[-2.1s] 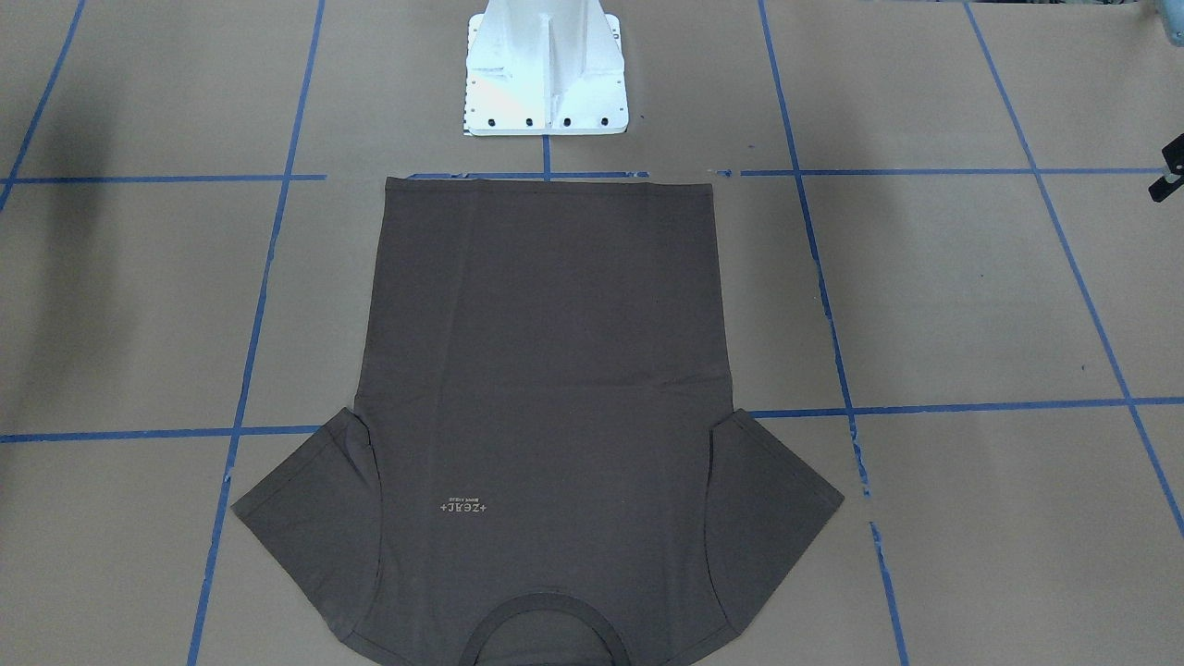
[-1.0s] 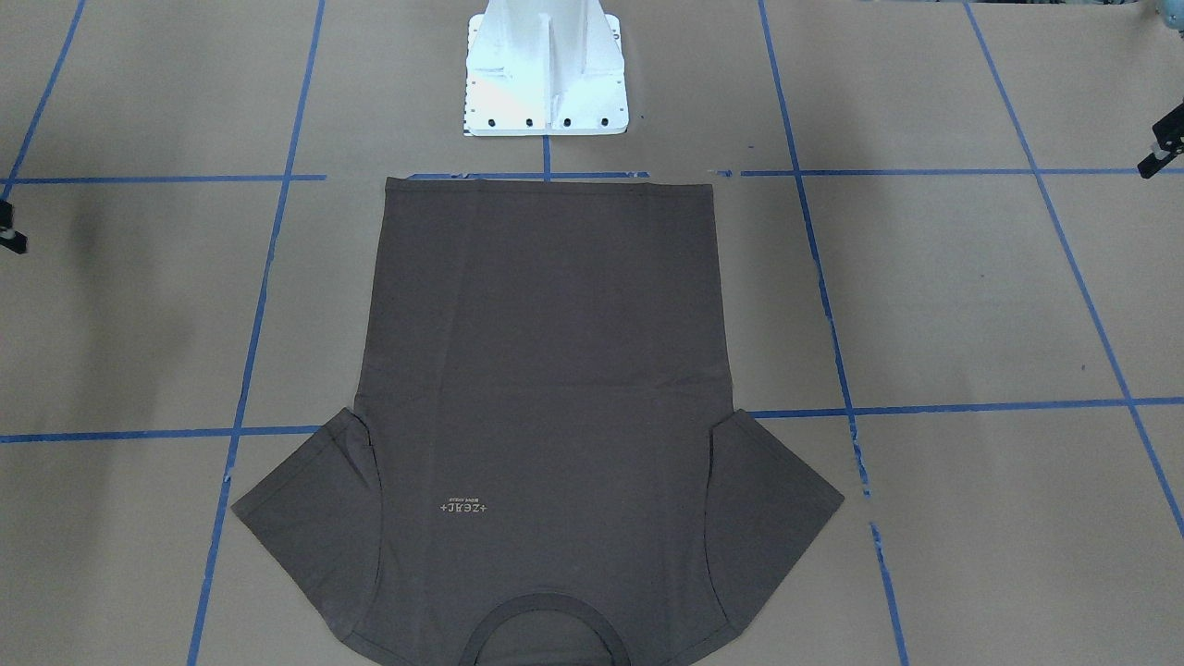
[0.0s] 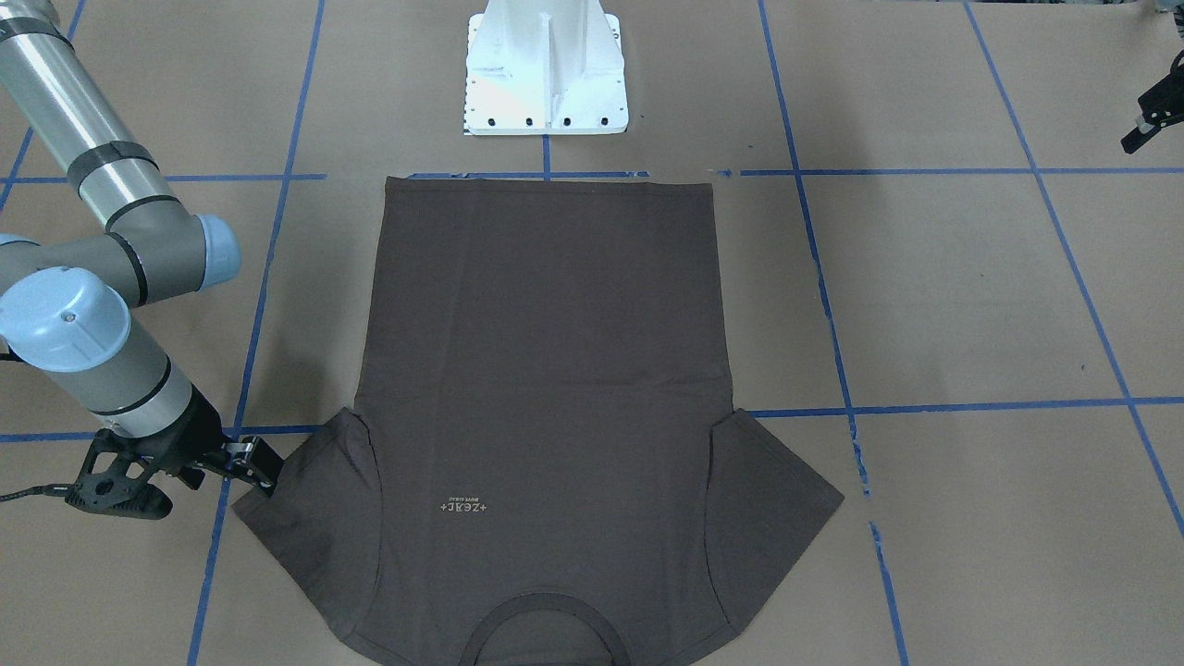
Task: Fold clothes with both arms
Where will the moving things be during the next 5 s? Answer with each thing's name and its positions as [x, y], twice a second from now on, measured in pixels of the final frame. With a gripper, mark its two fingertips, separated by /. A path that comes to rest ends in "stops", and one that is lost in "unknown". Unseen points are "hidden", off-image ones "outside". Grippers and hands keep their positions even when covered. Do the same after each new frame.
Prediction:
robot's left gripper: outside/[1127, 151] outside/[1127, 151] outside/[1127, 151] outside/[1126, 150] outside/[1126, 150] outside/[1124, 148] [1129, 209]/[1067, 183] [1010, 325]/[948, 313] [881, 413]/[821, 415] [851, 473]/[797, 480] [845, 490]/[799, 497]
robot's right gripper: [270, 488]/[202, 482] [270, 510]/[214, 503] [262, 513]/[230, 509] [260, 513]/[259, 513] [393, 487]/[392, 487] [472, 497]/[465, 494] [539, 479]/[496, 465] [532, 327]/[467, 316] [449, 258]/[386, 251] stops

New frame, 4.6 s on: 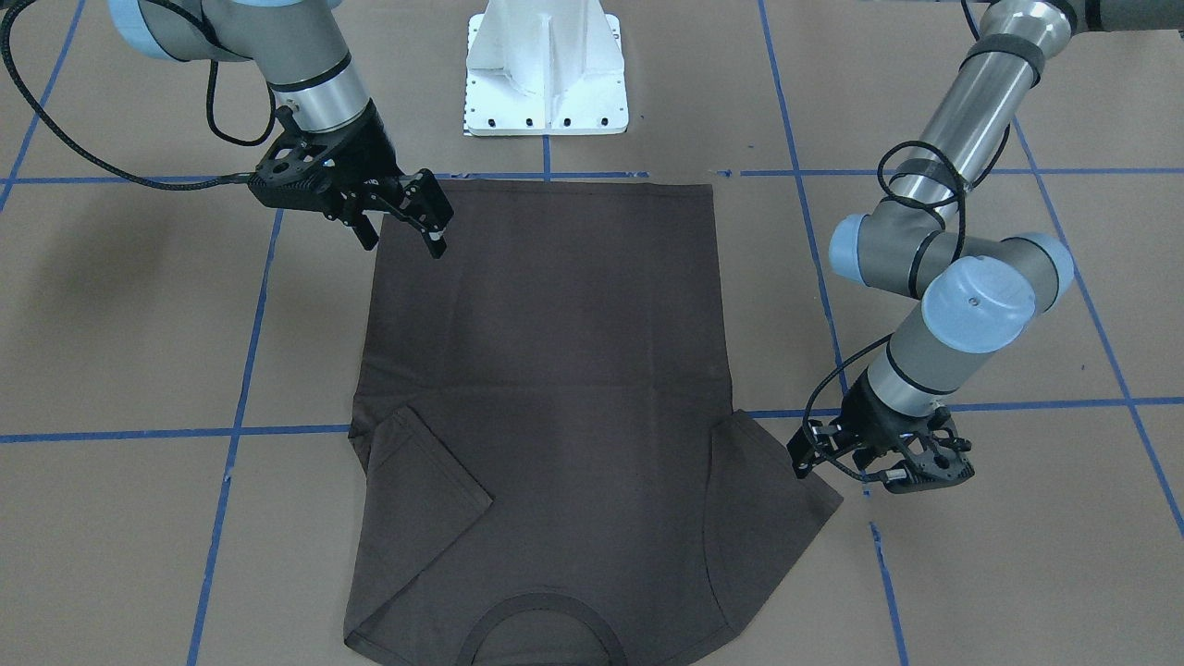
robot's left gripper: [850, 478]/[796, 485] [845, 491]/[800, 498] [826, 501]/[815, 503] [765, 499]/[763, 499] [661, 472]/[659, 473] [643, 445]/[606, 454] [670, 360]/[619, 367] [674, 349]/[624, 355] stops
robot's right gripper: [440, 256]/[378, 249] [443, 256]/[380, 250] [442, 258]/[380, 252] [443, 258]/[380, 251] [442, 263]/[380, 256] [454, 256]/[393, 250] [492, 202]/[437, 194] [430, 190]/[387, 178] [404, 191]/[366, 177] [404, 193]/[372, 180] [394, 183]/[393, 183]

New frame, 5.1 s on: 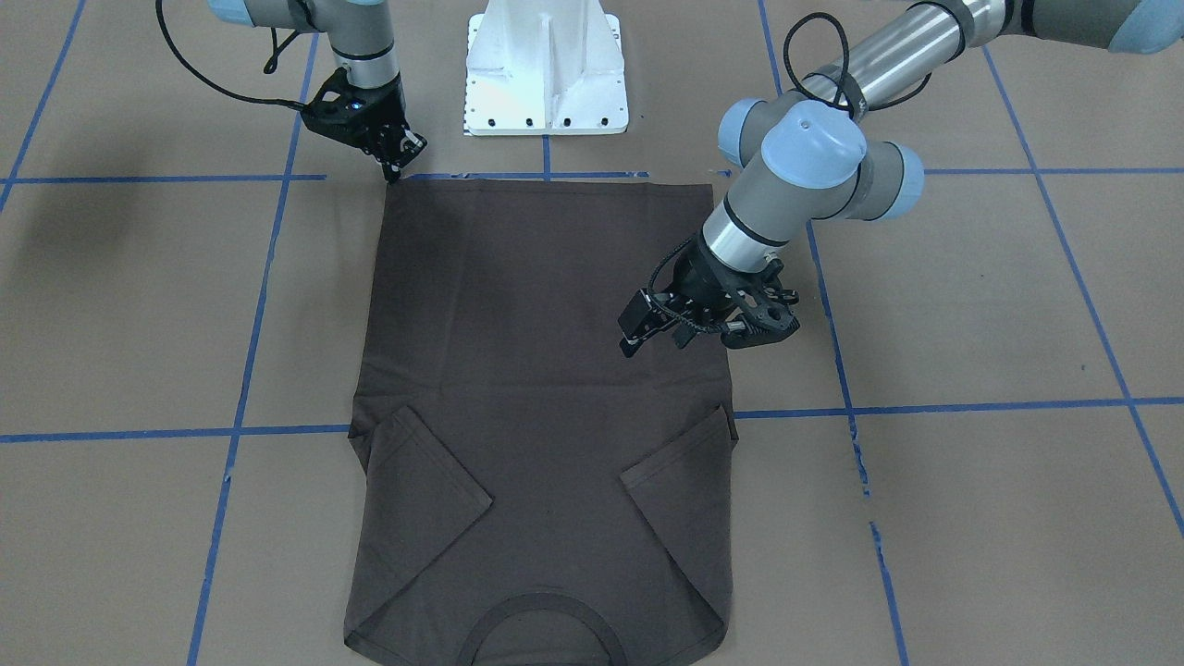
dark brown T-shirt: [542, 427] [542, 425] [542, 424] [542, 424] [542, 424] [542, 424] [542, 424] [542, 424] [537, 407] [532, 387] [531, 422]
robot's left gripper: [676, 343]/[628, 350] [701, 270]/[657, 275] [708, 168]/[669, 177] [718, 153]/[681, 164] [729, 166]/[694, 176] [724, 184]/[689, 191] [707, 195]/[677, 201] [690, 198]/[689, 198] [679, 171]/[678, 171] [663, 144]/[661, 144] [661, 249]/[660, 249]
robot's right gripper: [395, 182]/[394, 182] [403, 164]/[401, 164] [404, 161]/[403, 161] [403, 162]/[402, 162] [402, 163]/[401, 163] [401, 163]/[400, 163] [401, 163]/[400, 163] [401, 163]/[400, 163] [398, 143]/[397, 143] [386, 121]/[385, 121] [391, 242]/[390, 241]

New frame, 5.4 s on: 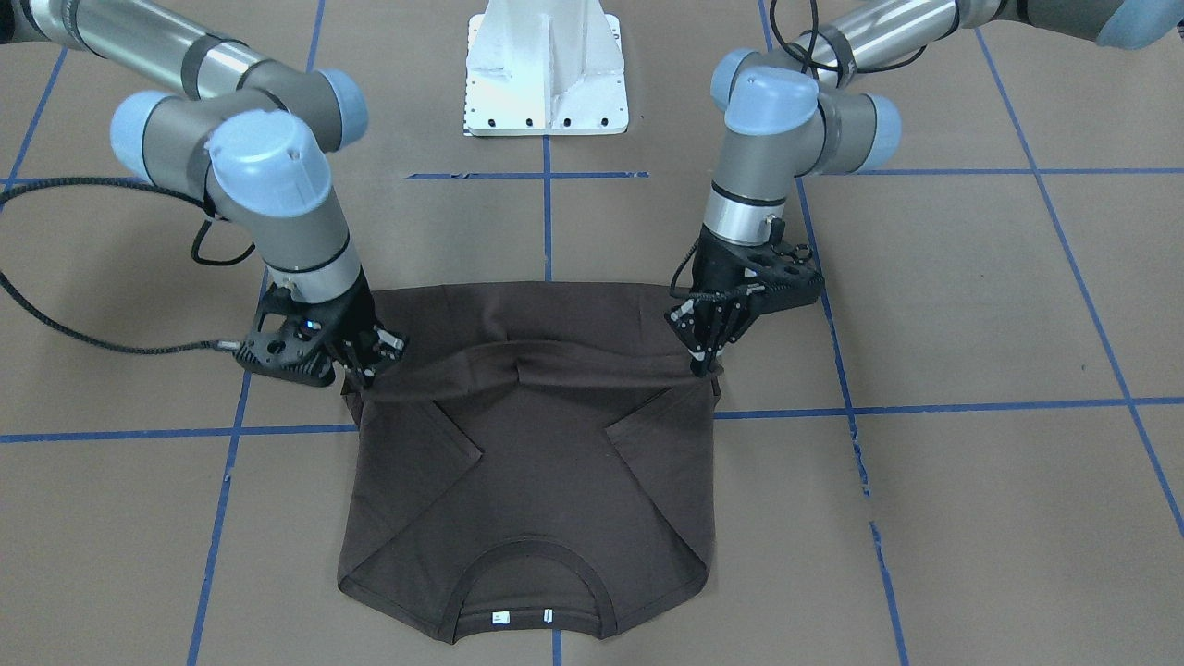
dark brown T-shirt: [531, 455] [528, 471] [527, 478] [527, 479] [527, 480] [527, 481] [527, 481] [527, 481] [527, 481] [521, 466] [482, 362]
robot's left gripper: [699, 371]/[698, 372] [721, 474]/[719, 475] [737, 495]/[713, 504] [739, 447]/[696, 458] [753, 389]/[713, 397] [756, 387]/[717, 396] [755, 387]/[717, 395] [754, 387]/[716, 395] [760, 392]/[723, 401] [752, 389]/[715, 397] [736, 374]/[698, 381]
robot's right gripper: [368, 380]/[366, 379] [325, 502]/[323, 502] [321, 538]/[315, 536] [379, 530]/[324, 519] [389, 409]/[323, 396] [378, 376]/[323, 355] [372, 355]/[325, 335] [362, 345]/[344, 337] [359, 353]/[359, 353] [369, 333]/[369, 333] [382, 198]/[382, 198]

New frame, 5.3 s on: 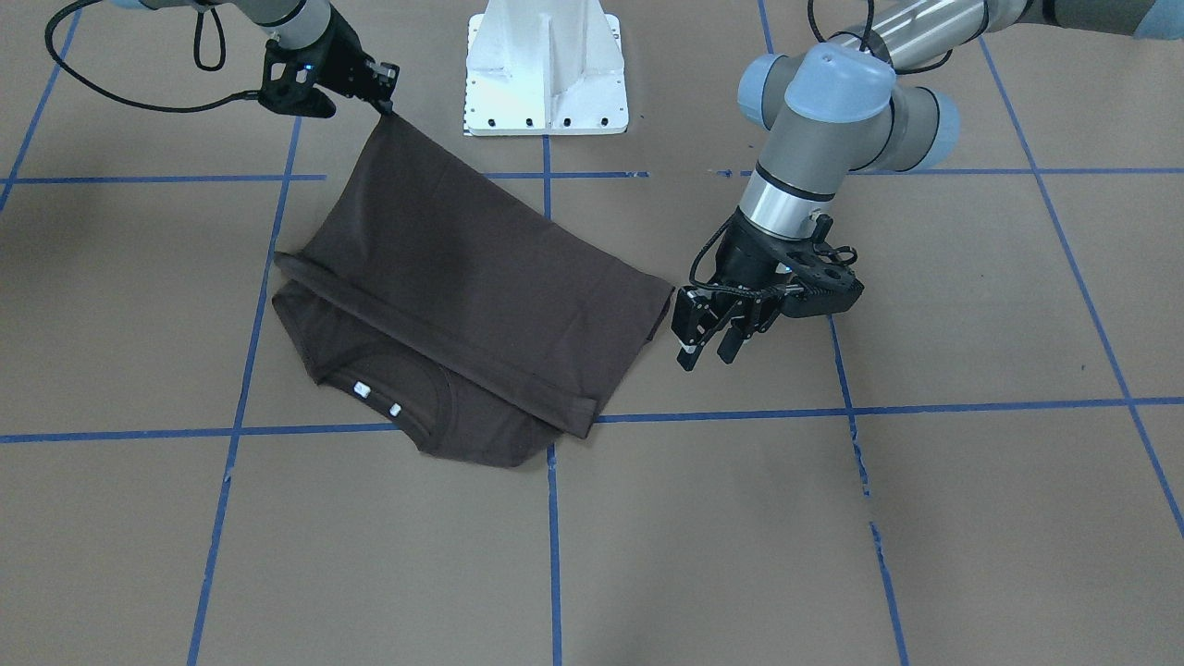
dark brown T-shirt: [462, 309] [458, 275] [453, 242] [454, 242] [455, 242] [467, 256] [506, 303] [546, 350] [555, 360] stops
robot's left gripper: [723, 360]/[686, 366] [683, 301]/[647, 304] [647, 261]/[616, 270] [654, 246]/[624, 259] [651, 240]/[624, 252] [652, 261]/[652, 261] [687, 337]/[687, 337] [665, 429]/[662, 430] [673, 346]/[626, 355] [682, 328]/[636, 334] [683, 329]/[637, 336]
robot's right gripper: [389, 117]/[389, 117] [413, 47]/[402, 47] [409, 99]/[358, 94] [392, 146]/[338, 138] [397, 154]/[343, 146] [397, 156]/[344, 148] [407, 157]/[353, 150] [462, 201]/[409, 193] [504, 248]/[450, 238] [509, 245]/[449, 243] [499, 231]/[439, 235]

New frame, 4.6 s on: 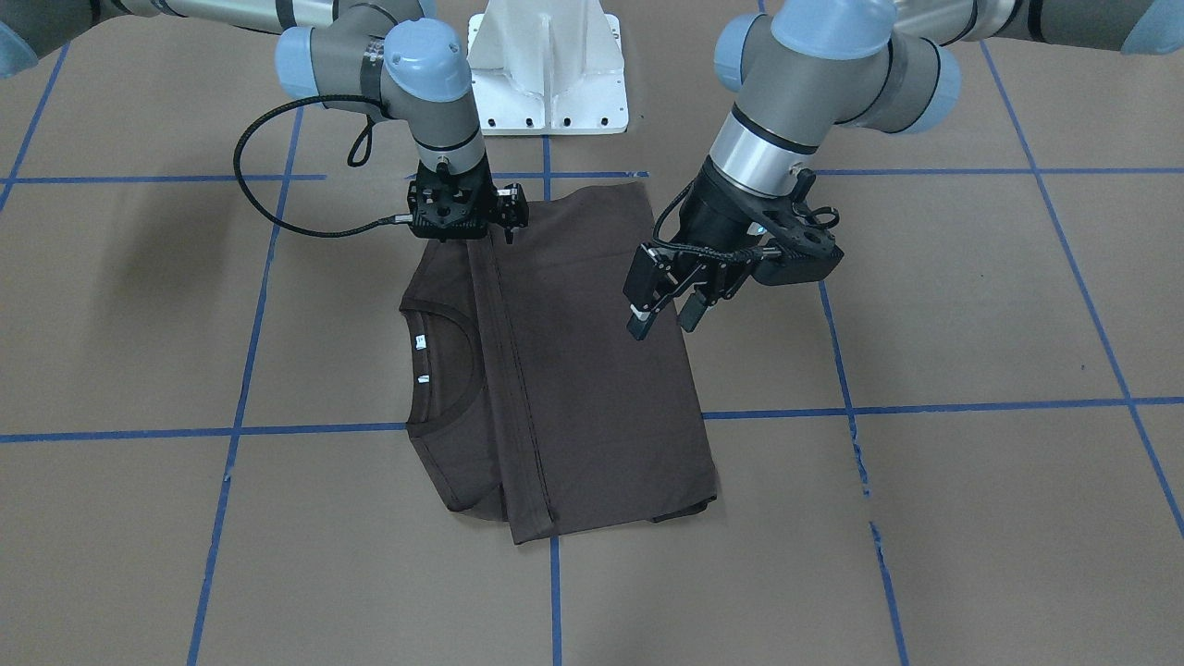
robot's left gripper: [683, 328]/[636, 335] [682, 329]/[636, 335] [680, 326]/[634, 332] [677, 324]/[632, 330] [677, 322]/[632, 329] [675, 317]/[630, 323] [675, 313]/[630, 318] [674, 309]/[629, 314] [673, 303]/[627, 308] [678, 293]/[633, 297] [682, 288]/[637, 292]
robot's right gripper: [508, 243]/[448, 241] [496, 230]/[437, 235] [472, 233]/[412, 238] [412, 227]/[351, 235] [460, 232]/[399, 242] [485, 288]/[424, 297] [436, 342]/[371, 355] [402, 362]/[333, 378] [472, 382]/[404, 393] [507, 419]/[441, 430] [455, 476]/[384, 490]

